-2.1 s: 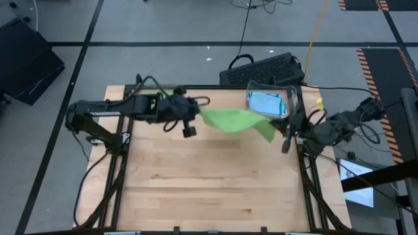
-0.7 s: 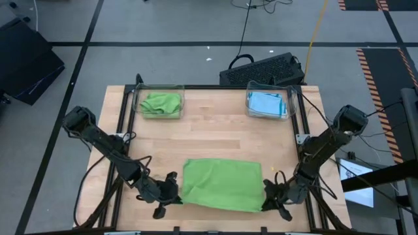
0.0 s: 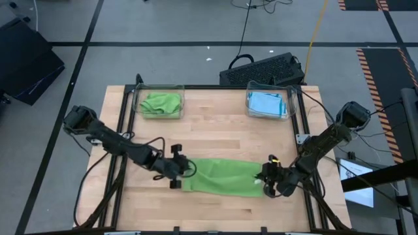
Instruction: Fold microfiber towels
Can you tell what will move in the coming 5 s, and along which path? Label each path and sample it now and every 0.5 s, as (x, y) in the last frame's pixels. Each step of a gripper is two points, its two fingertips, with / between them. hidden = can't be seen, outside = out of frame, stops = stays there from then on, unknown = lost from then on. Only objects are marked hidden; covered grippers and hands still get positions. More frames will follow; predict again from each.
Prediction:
robot's left gripper: (190, 168)/(190, 169) (191, 161)/(191, 163) (189, 156)/(191, 164) (187, 158)/(189, 166) (183, 157)/(186, 164) (184, 157)/(186, 164) (185, 161)/(187, 167) (185, 159)/(187, 163) (189, 163)/(189, 164) (190, 159)/(190, 159) (187, 149)/(187, 149)
robot's right gripper: (256, 178)/(256, 177) (254, 173)/(255, 170) (255, 174)/(258, 166) (257, 176)/(258, 168) (256, 170)/(257, 169) (260, 161)/(260, 161) (258, 162)/(262, 156) (251, 171)/(253, 164) (245, 176)/(246, 168) (244, 177)/(244, 175) (244, 177)/(244, 177)

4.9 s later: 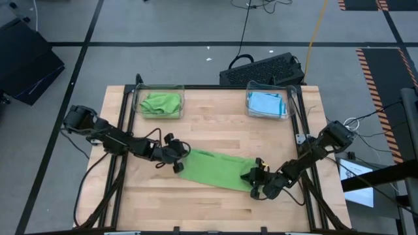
robot's left gripper: (188, 152)/(188, 153) (187, 149)/(187, 151) (186, 151)/(189, 158) (193, 171)/(194, 175) (189, 160)/(189, 163) (189, 148)/(189, 150) (188, 141)/(189, 142) (178, 146)/(184, 151) (174, 142)/(183, 146) (180, 144)/(187, 146) (183, 145)/(183, 145)
robot's right gripper: (244, 177)/(244, 177) (242, 178)/(242, 178) (241, 178)/(241, 178) (244, 184)/(244, 184) (246, 188)/(246, 180) (244, 187)/(245, 185) (235, 192)/(236, 191) (237, 184)/(238, 176) (228, 156)/(230, 147) (215, 138)/(218, 129) (201, 133)/(204, 125)

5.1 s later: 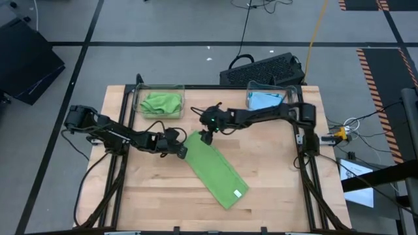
green microfiber towel: (214, 170) (213, 169) (213, 169) (214, 166) (216, 163) (217, 162) (218, 162) (219, 163) stops
robot's left gripper: (182, 144)/(183, 144) (183, 143)/(183, 143) (183, 143)/(183, 143) (185, 141)/(185, 141) (191, 132)/(191, 132) (197, 119)/(197, 119) (202, 132)/(202, 133) (205, 152)/(205, 153) (207, 160)/(207, 160) (207, 165)/(207, 166) (206, 171)/(206, 172)
robot's right gripper: (199, 133)/(203, 125) (197, 136)/(201, 127) (198, 135)/(201, 129) (201, 134)/(201, 134) (207, 129)/(207, 129) (217, 117)/(217, 117) (227, 132)/(227, 132) (231, 150)/(231, 150) (233, 159)/(233, 159) (233, 167)/(233, 167) (236, 171)/(236, 171)

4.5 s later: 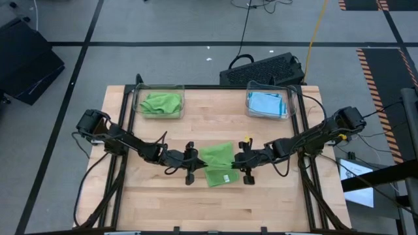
robot's left gripper: (207, 165)/(207, 166) (206, 171)/(206, 172) (207, 174)/(207, 174) (207, 179)/(207, 179) (208, 171)/(208, 174) (220, 173)/(221, 176) (216, 178)/(216, 181) (212, 159)/(214, 163) (205, 155)/(212, 163) (198, 153)/(206, 161) (198, 155)/(205, 162)
robot's right gripper: (233, 167)/(233, 167) (236, 171)/(236, 171) (237, 175)/(237, 175) (237, 181)/(236, 178) (241, 190)/(237, 180) (228, 180)/(228, 175) (228, 182)/(228, 181) (229, 178)/(229, 176) (232, 165)/(232, 160) (230, 157)/(231, 149) (229, 154)/(231, 145)

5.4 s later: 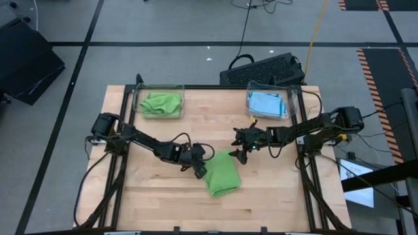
green microfiber towel: (221, 173) (219, 174) (217, 170) (217, 171) (222, 163) (223, 166) (224, 174) (227, 174) stops
robot's left gripper: (201, 161)/(204, 165) (203, 163)/(203, 164) (202, 157)/(203, 157) (203, 157)/(203, 157) (208, 149)/(208, 150) (210, 158)/(210, 158) (212, 171)/(212, 172) (217, 179)/(217, 181) (221, 183)/(220, 186) (224, 183)/(224, 193) (226, 183)/(226, 192)
robot's right gripper: (228, 153)/(231, 145) (224, 150)/(226, 139) (222, 155)/(223, 145) (225, 158)/(225, 154) (226, 145)/(226, 145) (229, 150)/(229, 150) (232, 162)/(232, 162) (233, 164)/(233, 164) (234, 167)/(234, 164) (241, 179)/(238, 167) (230, 180)/(229, 173)

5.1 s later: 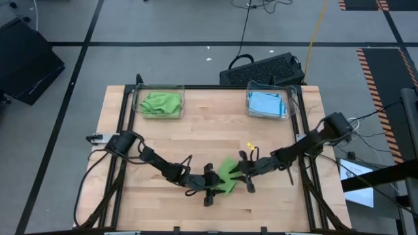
green microfiber towel: (228, 176) (226, 176) (219, 173) (213, 170) (206, 166) (206, 168) (206, 168) (206, 168) (207, 167) (207, 165) (206, 155)
robot's left gripper: (225, 183)/(225, 192) (220, 182)/(220, 191) (208, 173)/(208, 182) (208, 181)/(209, 189) (196, 175)/(196, 184) (187, 165)/(188, 173) (195, 158)/(198, 166) (199, 160)/(202, 168) (202, 161)/(205, 169) (203, 161)/(206, 168) (204, 154)/(207, 162)
robot's right gripper: (230, 179)/(229, 174) (228, 176)/(228, 176) (231, 162)/(231, 155) (223, 165)/(222, 160) (215, 172)/(215, 171) (213, 172)/(213, 169) (230, 172)/(225, 165) (225, 170)/(219, 165) (221, 171)/(214, 167) (219, 169)/(215, 166) (216, 163)/(216, 162)

